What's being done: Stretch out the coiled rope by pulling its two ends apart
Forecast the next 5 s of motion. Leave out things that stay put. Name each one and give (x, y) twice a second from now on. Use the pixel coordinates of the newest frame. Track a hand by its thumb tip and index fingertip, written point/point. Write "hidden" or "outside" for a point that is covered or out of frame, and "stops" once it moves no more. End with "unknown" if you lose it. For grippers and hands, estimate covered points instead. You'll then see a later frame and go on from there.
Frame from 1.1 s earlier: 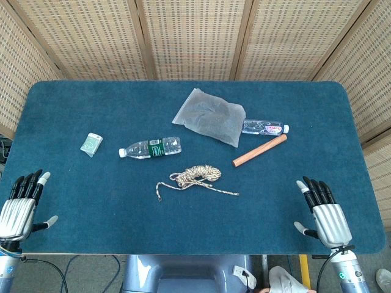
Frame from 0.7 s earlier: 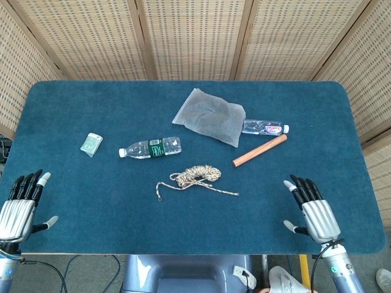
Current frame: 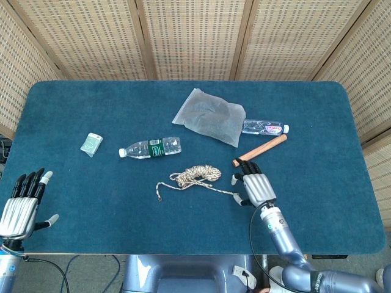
left hand: (58, 215)/(51, 173) (62, 217)/(58, 174) (63, 217)/(59, 174) (63, 217)/(59, 174) (71, 214)/(70, 174) (105, 199)/(116, 174) (149, 189)/(155, 184) (161, 194)/(167, 192) (164, 193)/(167, 192) stops
right hand: (235, 195)/(233, 184) (233, 195)/(232, 187) (232, 196)/(232, 191) stops

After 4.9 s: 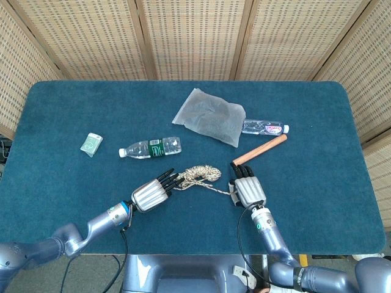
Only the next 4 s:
left hand: (166, 191)/(168, 190) (166, 190)/(168, 189) (163, 187)/(166, 186) (137, 175)/(139, 173) (113, 167)/(115, 165) (94, 161)/(96, 159) (91, 161)/(93, 159) (87, 173)/(100, 140) (59, 195)/(51, 152)
right hand: (232, 194)/(232, 192) (231, 194)/(232, 192) (232, 193)/(232, 191) (242, 188)/(242, 185) (256, 183)/(256, 180) (268, 182)/(268, 179) (271, 183)/(272, 180) (270, 192)/(267, 154) (290, 204)/(287, 164)

